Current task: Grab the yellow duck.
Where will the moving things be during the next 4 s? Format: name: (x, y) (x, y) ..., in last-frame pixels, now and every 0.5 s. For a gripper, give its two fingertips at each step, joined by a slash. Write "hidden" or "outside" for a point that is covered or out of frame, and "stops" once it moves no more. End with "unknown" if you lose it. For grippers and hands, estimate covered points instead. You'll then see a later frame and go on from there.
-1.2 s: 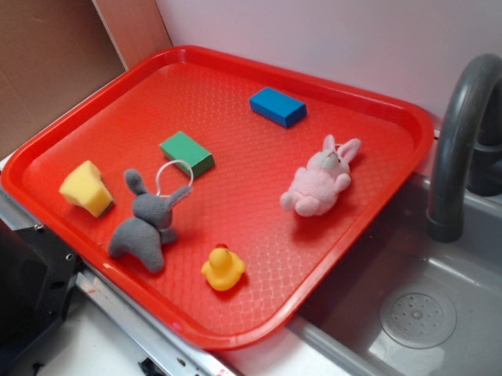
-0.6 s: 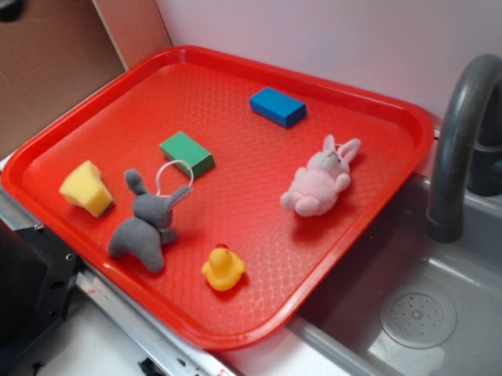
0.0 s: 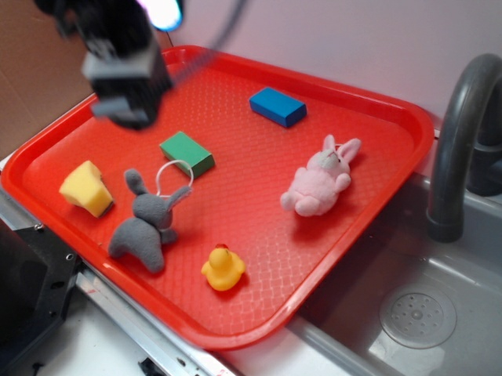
yellow rubber duck: (224, 268) (224, 268) (224, 268) (224, 268) (224, 268) (222, 260) (198, 195) (133, 63) (70, 15)
robot's right gripper: (174, 24)/(155, 95) (224, 139)/(171, 201) (240, 188)/(188, 242) (245, 223)/(196, 279) (253, 248)/(203, 301) (247, 256)/(215, 293) (210, 183)/(197, 216) (129, 54)/(141, 80) outside/(85, 9)

